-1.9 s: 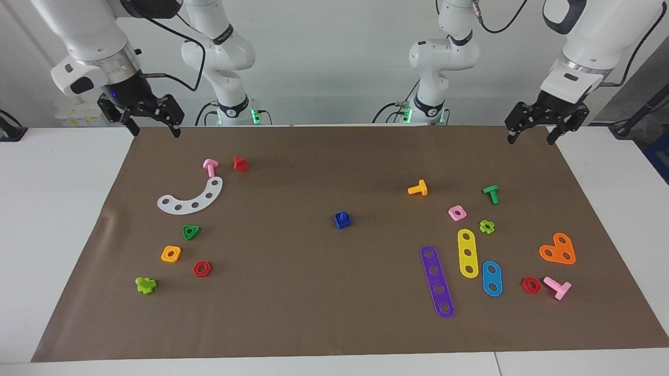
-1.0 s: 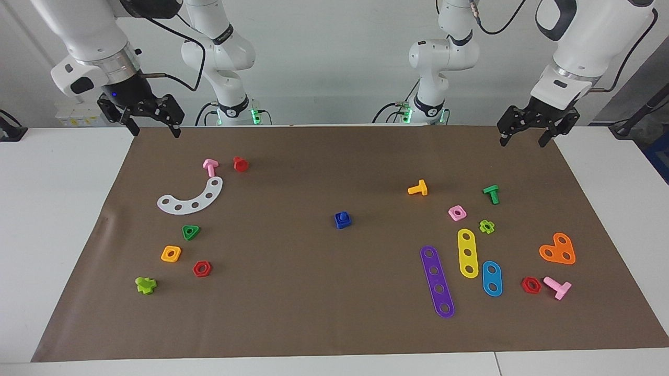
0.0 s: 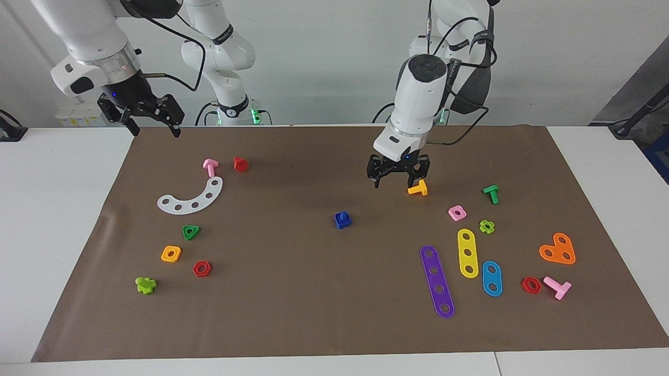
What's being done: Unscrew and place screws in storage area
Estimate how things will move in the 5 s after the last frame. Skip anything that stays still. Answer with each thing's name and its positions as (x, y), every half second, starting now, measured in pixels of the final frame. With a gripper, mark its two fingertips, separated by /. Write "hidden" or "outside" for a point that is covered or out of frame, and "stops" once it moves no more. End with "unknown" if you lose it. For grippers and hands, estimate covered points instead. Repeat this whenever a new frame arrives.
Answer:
blue square nut: (342, 218) (342, 218) (342, 218) (342, 218) (342, 218) (344, 218) (346, 217) (345, 213) (355, 208) (390, 217) (424, 222)
robot's left gripper: (378, 185)/(409, 184) (348, 205)/(377, 203) (333, 216)/(360, 215) (334, 219)/(358, 218) (332, 218)/(355, 216) (336, 218)/(352, 217) (337, 217)/(351, 216) (338, 213)/(351, 211) (345, 207)/(359, 205) (383, 216)/(397, 214) (417, 219)/(430, 218)

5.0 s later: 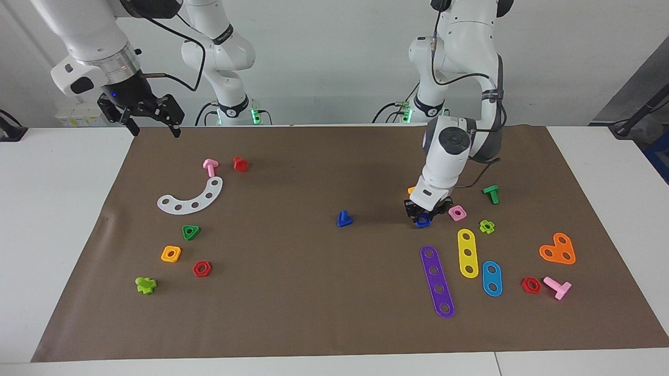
blue square nut: (422, 221) (436, 226) stops
robot's left gripper: (414, 219)/(428, 218) (428, 224)/(443, 223) (431, 220)/(460, 219) (475, 192)/(510, 193) (521, 155)/(559, 156) (516, 138)/(554, 140) stops
robot's right gripper: (138, 133)/(176, 135) (137, 134)/(176, 136) (181, 164)/(218, 164) (275, 189)/(308, 189) (318, 210)/(349, 208) (329, 220)/(357, 217) (331, 219)/(358, 216) (332, 215)/(357, 212) (329, 221)/(354, 219) (332, 221)/(352, 218) (335, 221)/(349, 219)

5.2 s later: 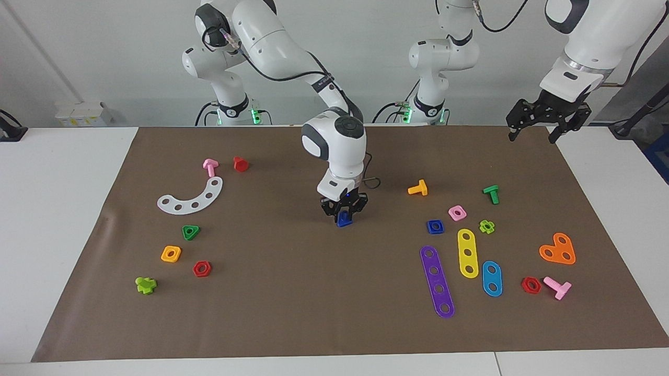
blue triangular-head screw: (344, 219) (343, 219) (341, 219) (329, 216) (280, 209) (225, 221) (222, 221) stops
robot's right gripper: (336, 221)/(349, 219) (336, 221)/(348, 219) (338, 221)/(344, 220) (332, 216)/(338, 215) (275, 208)/(282, 208) (215, 220)/(222, 220) (218, 221)/(224, 221) (213, 224)/(225, 222) (190, 214)/(222, 212) (160, 177)/(194, 179) (134, 128)/(171, 132)

